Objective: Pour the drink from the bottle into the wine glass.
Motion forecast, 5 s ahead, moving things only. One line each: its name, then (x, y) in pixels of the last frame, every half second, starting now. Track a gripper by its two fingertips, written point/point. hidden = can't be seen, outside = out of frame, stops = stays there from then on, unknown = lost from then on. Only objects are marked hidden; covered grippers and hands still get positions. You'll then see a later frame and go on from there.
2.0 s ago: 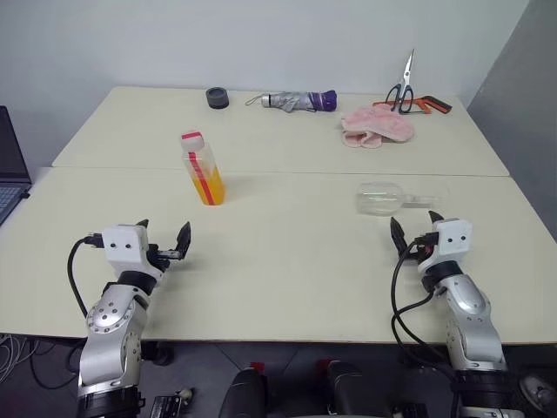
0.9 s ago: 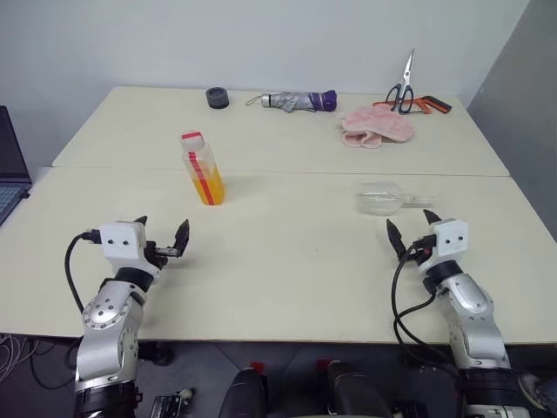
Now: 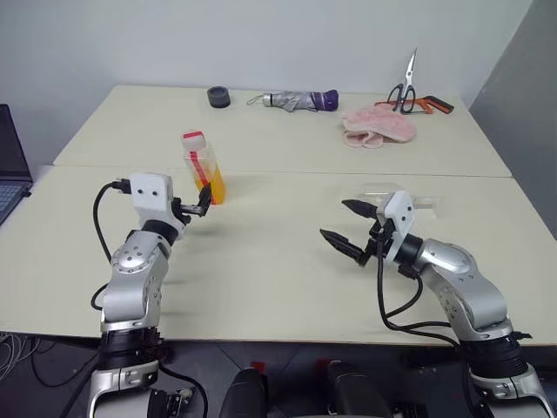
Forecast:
clear bottle of orange drink: (203, 172) (203, 172) (203, 172) (203, 172) (206, 172) (210, 172) (238, 178) (306, 213) (322, 224) stops
white bottle cap with red stripe: (192, 140) (192, 140) (192, 140) (194, 140) (198, 139) (201, 139) (231, 146) (309, 184) (325, 194) stops
left gripper: (167, 180)/(210, 182) (177, 169)/(218, 171) (180, 157)/(221, 158) (186, 153)/(223, 154) (191, 151)/(221, 153) (193, 150)/(219, 152) (225, 155)/(251, 160) (302, 189)/(324, 206) (320, 198)/(336, 221) stops
right gripper: (319, 229)/(341, 201) (314, 234)/(335, 204) (309, 233)/(329, 202) (307, 233)/(327, 202) (306, 233)/(326, 201) (305, 234)/(325, 202) (308, 233)/(329, 201) (326, 229)/(352, 198) (316, 209)/(343, 179) (307, 206)/(328, 180) (311, 207)/(324, 182)

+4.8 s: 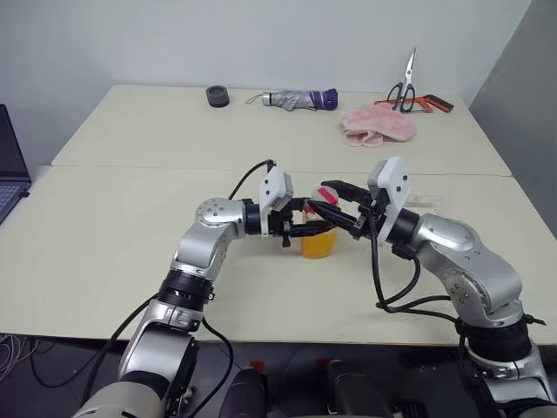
clear bottle of orange drink: (320, 226) (319, 224) (317, 223) (317, 222) (316, 222) (313, 220) stops
white bottle cap with red stripe: (326, 198) (325, 197) (321, 195) (321, 194) (322, 196) (318, 193) (318, 189) stops
left gripper: (321, 201)/(337, 225) (319, 199)/(333, 225) (318, 199)/(332, 224) (317, 197)/(330, 223) (317, 199)/(331, 224) (314, 196)/(328, 221) (313, 192)/(327, 216) stops
right gripper: (308, 202)/(321, 183) (316, 213)/(328, 180) (299, 200)/(331, 172) (301, 193)/(322, 175) (304, 200)/(314, 180) (303, 206)/(322, 181) (299, 196)/(329, 174) (298, 190)/(321, 172) (297, 192)/(312, 169) (294, 194)/(316, 162) (295, 191)/(323, 157)

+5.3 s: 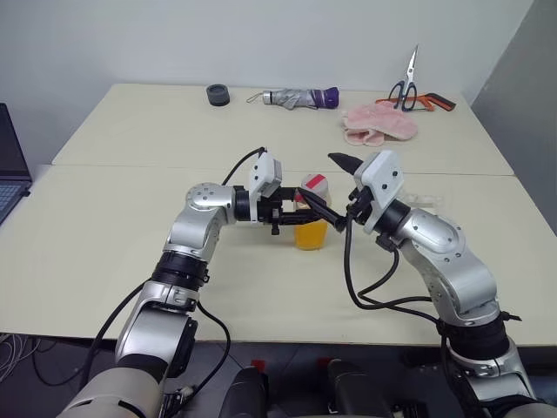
right gripper: (298, 187)/(327, 154) (303, 190)/(332, 157) (311, 190)/(341, 158) (329, 188)/(359, 159) (319, 200)/(344, 168) (316, 196)/(340, 163) (313, 193)/(337, 160) (308, 194)/(332, 160) (306, 196)/(329, 161) (306, 198)/(326, 165) (302, 194)/(318, 166)

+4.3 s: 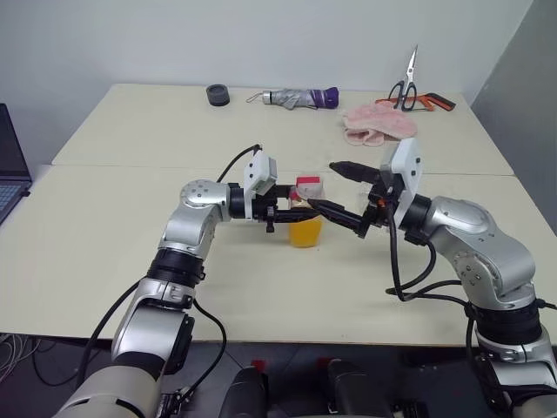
clear bottle of orange drink: (306, 212) (307, 212) (307, 211) (307, 211) (308, 211) (306, 212) (294, 203) (229, 180) (191, 171) (184, 170) (184, 170)
white bottle cap with red stripe: (309, 185) (309, 184) (309, 183) (309, 182) (325, 169) (389, 226) (405, 244) hidden hidden hidden hidden
left gripper: (305, 189)/(321, 212) (306, 188)/(321, 212) (306, 188)/(322, 211) (306, 187)/(322, 211) (307, 187)/(323, 211) (305, 189)/(321, 212) (291, 181)/(309, 201) (219, 159)/(242, 169) (176, 152)/(201, 155) (163, 157)/(199, 163) (151, 181)/(189, 187)
right gripper: (307, 200)/(329, 165) (303, 196)/(321, 166) (299, 191)/(313, 166) (296, 187)/(306, 167) (311, 174)/(322, 156) (376, 227)/(391, 217) (391, 248)/(416, 232) (304, 230)/(324, 197) (259, 224)/(277, 187) (254, 223)/(273, 188) (282, 220)/(304, 189)

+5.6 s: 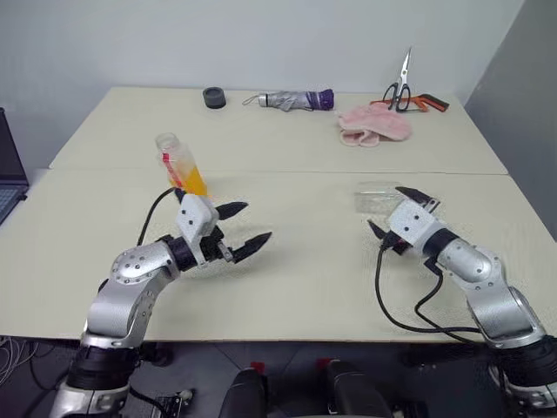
clear wine glass: (399, 199) (399, 199) (399, 199) (374, 191) (291, 166) (292, 173) (297, 173) (299, 174) stops
left gripper: (248, 204)/(272, 232) (279, 214)/(294, 251) (281, 214)/(296, 250) (264, 211)/(282, 245) (215, 205)/(240, 231) (203, 192)/(231, 219) (196, 174)/(224, 204) (195, 166)/(223, 196) (198, 167)/(225, 198) (200, 167)/(227, 198) (187, 181)/(217, 203)
right gripper: (367, 219)/(395, 187) (403, 214)/(419, 174) (405, 212)/(416, 180) (385, 198)/(389, 186) (293, 185)/(301, 177) (290, 191)/(299, 186) (291, 191)/(302, 187) (289, 194)/(304, 189) (282, 208)/(308, 193) (289, 210)/(315, 195) (303, 232)/(325, 211)

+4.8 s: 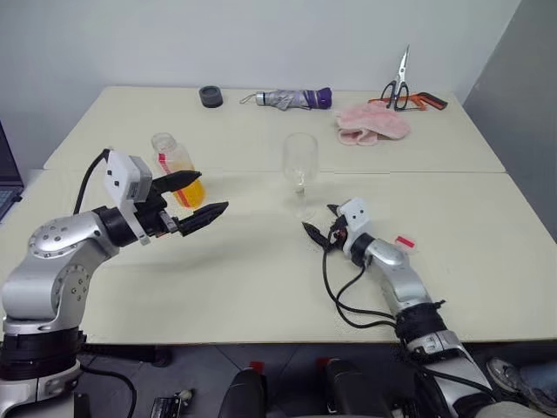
clear bottle of orange drink: (184, 170) (184, 170) (184, 170) (184, 170) (184, 169) (184, 169) (190, 165) (226, 138) (255, 120) (271, 114) (277, 112)
left gripper: (202, 173)/(229, 202) (166, 191)/(199, 205) (155, 183)/(190, 192) (159, 162)/(195, 172) (163, 155)/(196, 163) (167, 156)/(193, 160) (175, 152)/(200, 158) (217, 127)/(240, 137) (252, 103)/(269, 124) (275, 95)/(281, 122) (286, 93)/(285, 121)
right gripper: (302, 222)/(326, 205) (304, 246)/(323, 220) (301, 256)/(317, 223) (296, 255)/(312, 221) (291, 248)/(308, 213) (285, 238)/(304, 202) (289, 230)/(309, 195) (306, 206)/(332, 175) (321, 193)/(351, 165) (328, 196)/(357, 168) (330, 198)/(359, 170)

